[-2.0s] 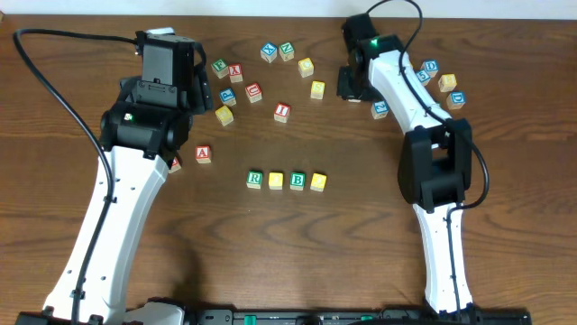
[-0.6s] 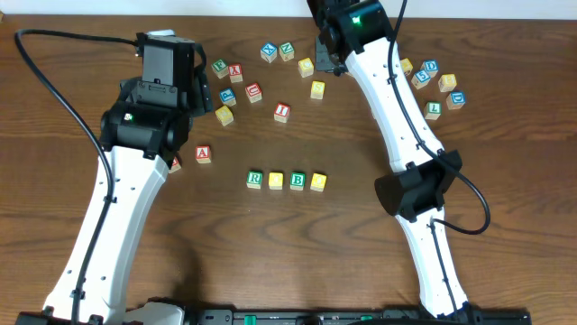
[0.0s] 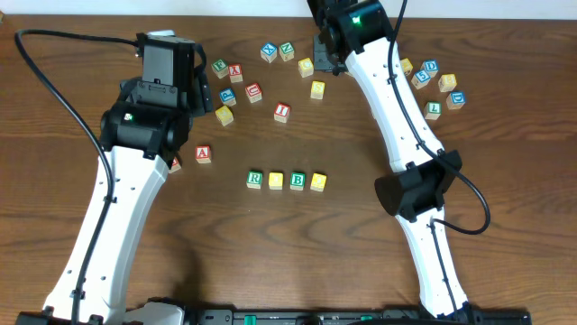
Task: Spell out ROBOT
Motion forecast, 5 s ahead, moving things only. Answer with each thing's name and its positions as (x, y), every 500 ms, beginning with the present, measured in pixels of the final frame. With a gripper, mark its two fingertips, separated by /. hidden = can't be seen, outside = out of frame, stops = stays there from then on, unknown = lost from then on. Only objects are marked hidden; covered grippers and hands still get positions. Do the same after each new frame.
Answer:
robot's right gripper: (336, 61)/(345, 60) (331, 51)/(340, 51) (339, 71)/(348, 71) (342, 128)/(350, 128) (339, 151)/(347, 152) (347, 162)/(355, 163) (349, 165)/(357, 167) (333, 184)/(341, 185) (335, 187)/(343, 188) (335, 185)/(345, 186) (333, 184)/(348, 186)

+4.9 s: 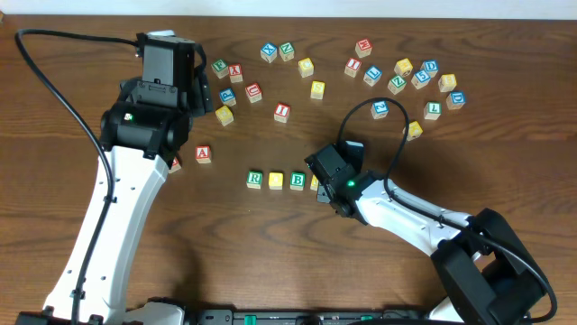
robot's right gripper: (333, 184)/(347, 186) (329, 183)/(351, 186) (329, 182)/(351, 185) (334, 178)/(355, 182) (328, 174)/(356, 177) (336, 156)/(362, 158) (362, 157)/(362, 157) (363, 167)/(363, 167) (350, 172)/(350, 172) (354, 178)/(354, 178) (355, 178)/(355, 178)

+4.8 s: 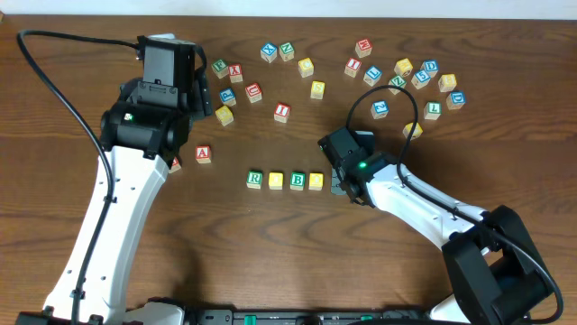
yellow O block: (316, 181) (316, 181) (315, 181) (313, 181) (312, 181) (309, 181) (304, 181) (300, 181) stops
green B block: (298, 181) (298, 181) (298, 181) (298, 181) (298, 181) (295, 181) (291, 181) (287, 181) stops
robot's right gripper: (355, 179)/(355, 179) (356, 181)/(356, 181) (349, 177)/(349, 177) (347, 177)/(347, 177) (338, 178)/(338, 178) (337, 179)/(337, 179) (332, 178)/(332, 178) (324, 176)/(345, 176) (325, 172)/(364, 174) (348, 156)/(388, 162) (337, 144)/(378, 144)

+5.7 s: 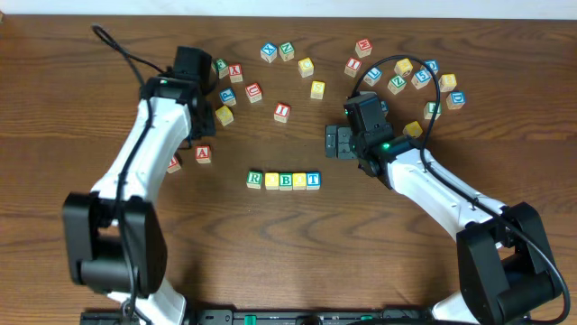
robot's left gripper: (183, 129)/(185, 129) (206, 134)/(208, 134) (217, 168)/(218, 167) (220, 172)/(222, 172) (228, 174)/(230, 174) (233, 181)/(235, 181) (235, 182)/(236, 182) (236, 181)/(238, 181) (244, 181)/(245, 181) (253, 182)/(255, 183) (241, 178)/(243, 178)

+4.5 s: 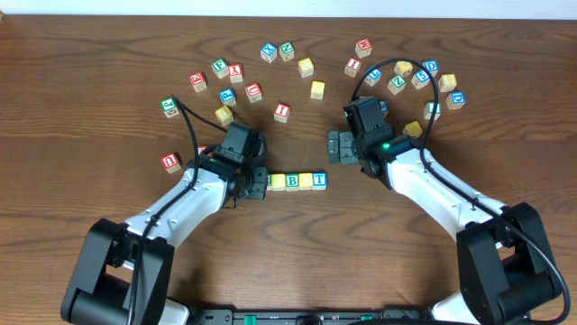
robot's left gripper: (253, 182)/(255, 183) (241, 178)/(243, 178) (232, 175)/(234, 175) (233, 158)/(236, 158) (228, 159)/(231, 159) (228, 159)/(231, 160) (208, 158)/(248, 160) (208, 158)/(249, 160) (208, 158)/(249, 160) (207, 158)/(249, 160) (201, 156)/(243, 159)
robot's right gripper: (335, 142)/(376, 140) (335, 142)/(376, 140) (340, 145)/(374, 144) (356, 157)/(365, 157) (348, 163)/(351, 163) (350, 168)/(351, 168) (334, 165)/(364, 163) (327, 162)/(368, 160) stops

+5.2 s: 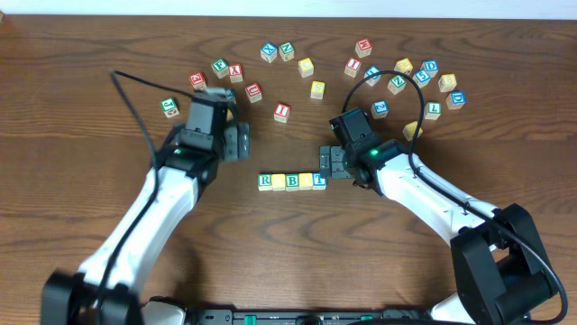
robot's left gripper: (194, 130)/(238, 132) (164, 94)/(217, 95) (132, 115)/(188, 109) (120, 158)/(173, 147) (112, 181)/(163, 167) (141, 187)/(189, 181) (145, 186)/(193, 182) stops
robot's right gripper: (327, 161)/(368, 159) (327, 161)/(368, 159) (327, 161)/(368, 159) (328, 161)/(368, 159) (328, 161)/(369, 159) (328, 161)/(369, 159) (328, 161)/(369, 159) (328, 161)/(369, 159) (328, 161)/(369, 159) (339, 165)/(380, 158) (345, 96)/(392, 96)

